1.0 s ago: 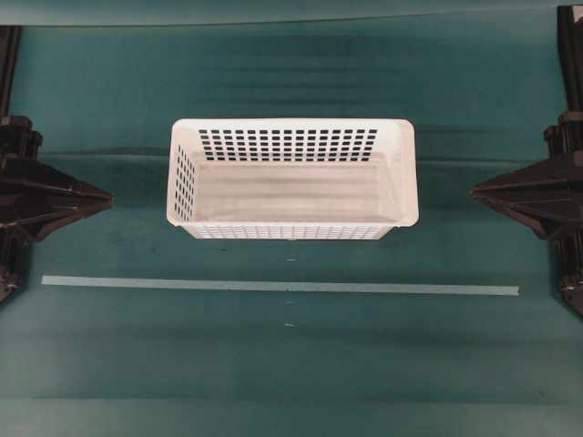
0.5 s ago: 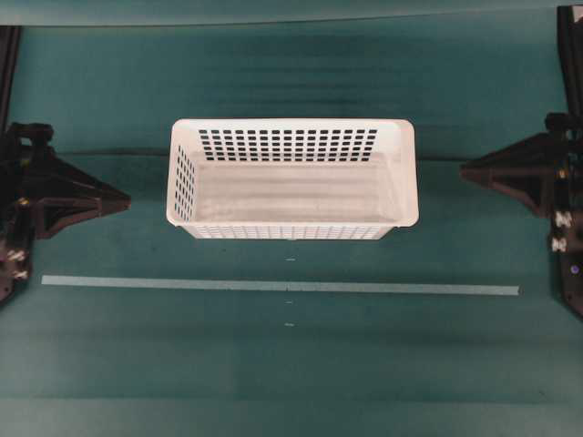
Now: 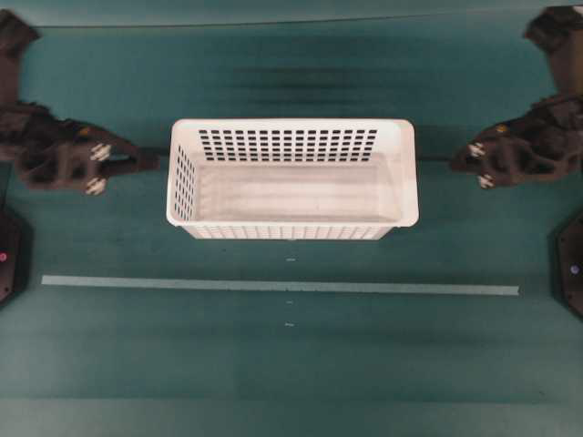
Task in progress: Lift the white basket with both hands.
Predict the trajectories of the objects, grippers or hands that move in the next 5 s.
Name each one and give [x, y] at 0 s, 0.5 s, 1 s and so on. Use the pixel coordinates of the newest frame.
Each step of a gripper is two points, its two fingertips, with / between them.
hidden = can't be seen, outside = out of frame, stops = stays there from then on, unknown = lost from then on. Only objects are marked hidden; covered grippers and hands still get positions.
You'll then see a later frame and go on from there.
white perforated basket: [292, 178] [292, 178] [292, 178] [292, 178] [292, 178] [292, 178] [292, 178] [292, 178] [292, 176] [291, 179] [289, 203]
robot's left gripper: [164, 160]/[164, 160] [182, 162]/[182, 162] [178, 163]/[179, 163] [150, 164]/[204, 168] [163, 177]/[219, 174] [178, 187]/[233, 186] [188, 187]/[229, 186] [205, 186]/[210, 186] [205, 182]/[210, 181] [203, 181]/[208, 181] [199, 211]/[204, 211]
robot's right gripper: [450, 163]/[450, 163] [430, 153]/[430, 153] [439, 163]/[453, 159] [396, 162]/[456, 153] [363, 157]/[421, 161] [356, 182]/[412, 185] [364, 184]/[406, 187] [380, 186]/[390, 187] [381, 184]/[391, 185] [382, 186]/[392, 187] [382, 216]/[392, 216]

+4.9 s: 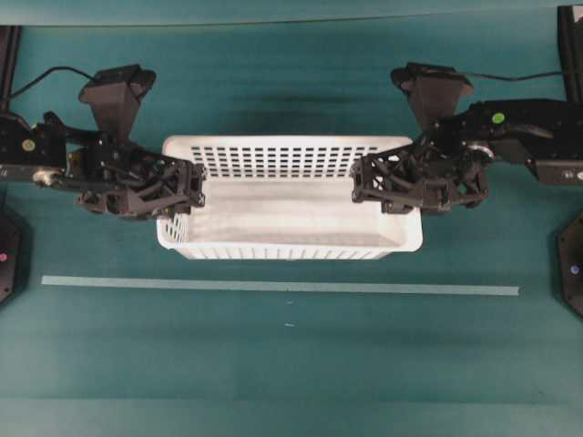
white perforated basket: [290, 197] [288, 225] [288, 250] [290, 264] [290, 268] [292, 271] stops
robot's left gripper: [199, 205]/[204, 205] [196, 233]/[201, 233] [194, 262]/[199, 263] [197, 271]/[202, 272] [197, 275]/[202, 276] [198, 278]/[203, 278] [199, 278]/[204, 279] [192, 277]/[213, 282] [182, 265]/[231, 276] [176, 252]/[221, 262] [135, 231]/[167, 248]
robot's right gripper: [381, 210]/[392, 210] [381, 238]/[392, 238] [380, 266]/[391, 266] [381, 276]/[391, 276] [381, 281]/[392, 281] [382, 286]/[392, 286] [373, 288]/[395, 286] [353, 284]/[408, 279] [354, 273]/[409, 269] [364, 262]/[421, 259] [388, 230]/[439, 215]

